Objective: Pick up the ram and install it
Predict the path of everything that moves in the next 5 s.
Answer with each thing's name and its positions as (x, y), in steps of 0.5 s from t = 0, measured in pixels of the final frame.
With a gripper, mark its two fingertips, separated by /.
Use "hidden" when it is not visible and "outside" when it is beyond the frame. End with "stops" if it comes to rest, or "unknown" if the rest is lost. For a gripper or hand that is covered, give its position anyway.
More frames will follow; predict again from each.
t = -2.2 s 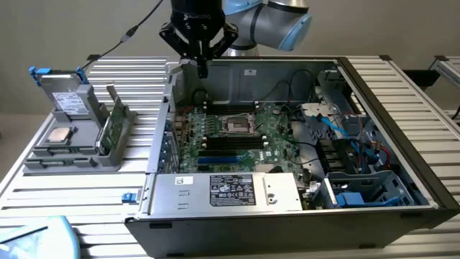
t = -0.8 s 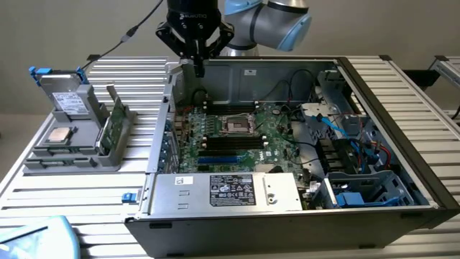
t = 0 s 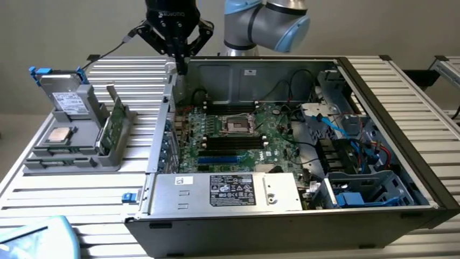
gripper: (183, 71)/(183, 71) (172, 69)/(172, 69) (161, 68)/(161, 68) (150, 67)/(149, 67) (139, 67)/(138, 67) (128, 67)/(128, 67) (118, 68)/(117, 68) (107, 68)/(107, 68) (97, 70)/(96, 70) (89, 71)/(89, 71) (85, 72)/(85, 72)

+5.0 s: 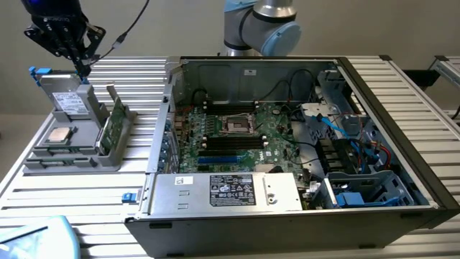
gripper: (85, 72)/(85, 72) (77, 73)/(76, 73) (65, 74)/(65, 74) (54, 75)/(54, 75) (47, 77)/(47, 77) (43, 81)/(42, 81) (38, 85)/(38, 85) (33, 89)/(33, 89) (30, 92)/(30, 92) stops

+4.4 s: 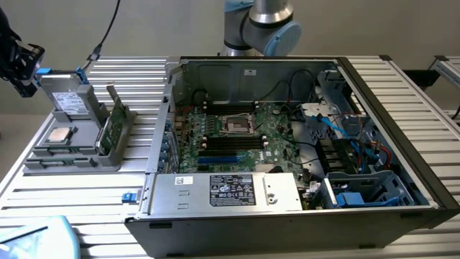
gripper: (30, 92)/(30, 92) (30, 92)/(30, 92) (30, 92)/(30, 92) (29, 93)/(29, 92) (29, 93)/(28, 93) (28, 94)/(28, 94) (28, 96)/(28, 96) (29, 97)/(28, 97) (29, 99)/(28, 99) stops

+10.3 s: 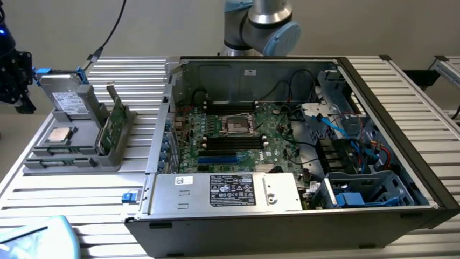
gripper: (27, 110)/(27, 110) (27, 110)/(27, 110) (28, 109)/(26, 112) (30, 107)/(24, 115) (32, 110)/(26, 118) (33, 114)/(28, 121) (36, 117)/(30, 125) (38, 120)/(33, 128) (41, 124)/(36, 131) (43, 127)/(38, 134) (45, 130)/(40, 137)

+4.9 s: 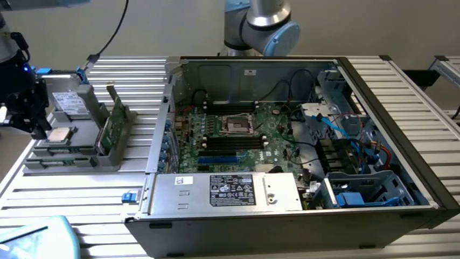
gripper: (44, 129)/(40, 137) (46, 132)/(42, 140) (48, 136)/(43, 144) (48, 140)/(44, 148) (50, 144)/(46, 152) (53, 147)/(49, 155) (59, 149)/(55, 157) (62, 151)/(59, 159) (64, 153)/(61, 161) (66, 155)/(63, 163) (68, 156)/(65, 163)

